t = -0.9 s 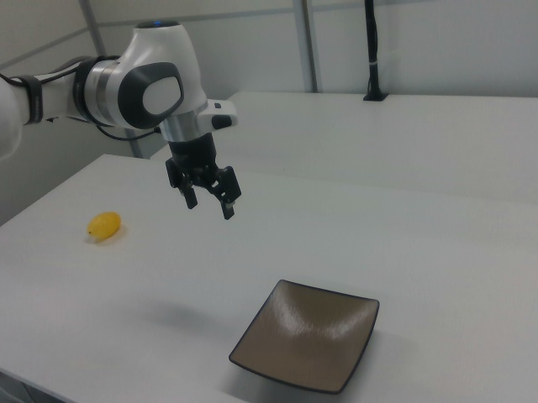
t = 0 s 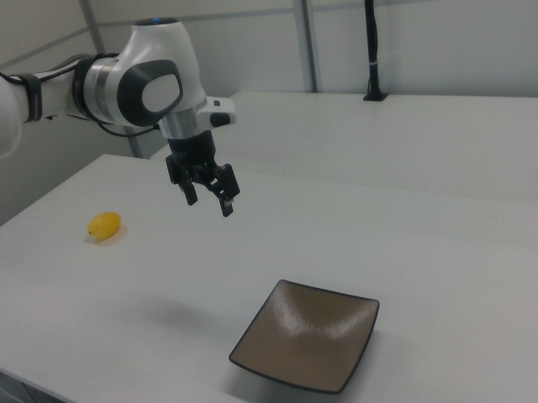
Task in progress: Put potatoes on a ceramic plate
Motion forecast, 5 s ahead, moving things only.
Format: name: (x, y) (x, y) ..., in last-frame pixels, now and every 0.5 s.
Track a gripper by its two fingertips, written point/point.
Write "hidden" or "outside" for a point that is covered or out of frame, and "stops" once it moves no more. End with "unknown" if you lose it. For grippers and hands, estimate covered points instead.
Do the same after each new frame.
yellow potato: (104, 225) (104, 225) (104, 225) (104, 225) (104, 225) (106, 219) (108, 205) (111, 192) (135, 197) (170, 213) (208, 236)
gripper: (228, 214)/(196, 204) (201, 210)/(174, 196) (153, 179)/(129, 165) (123, 195)/(101, 179) (108, 218)/(86, 204) (111, 224)/(90, 211) (111, 231)/(95, 222) (118, 204)/(103, 194) (133, 207)/(115, 200) (156, 218)/(135, 216) (230, 235)/(205, 234)

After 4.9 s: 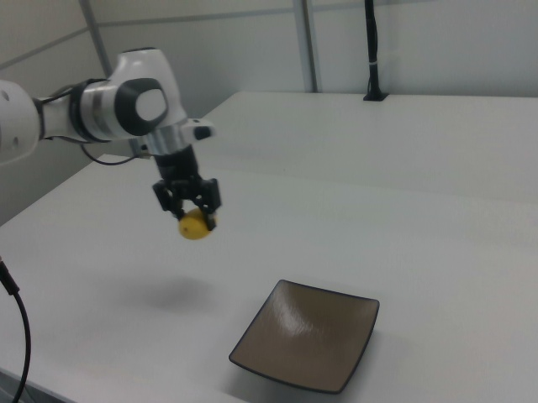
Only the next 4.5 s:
yellow potato: (197, 224) (245, 274) (294, 323) (299, 331) (293, 327) stops
gripper: (211, 229)/(187, 228) (282, 272)/(254, 271) (308, 306)/(274, 304) (317, 278)/(275, 276) (273, 220)/(236, 208) (202, 198)/(171, 188) (192, 198)/(160, 190) (198, 200)/(166, 192) (204, 201)/(172, 192) (208, 202)/(176, 192)

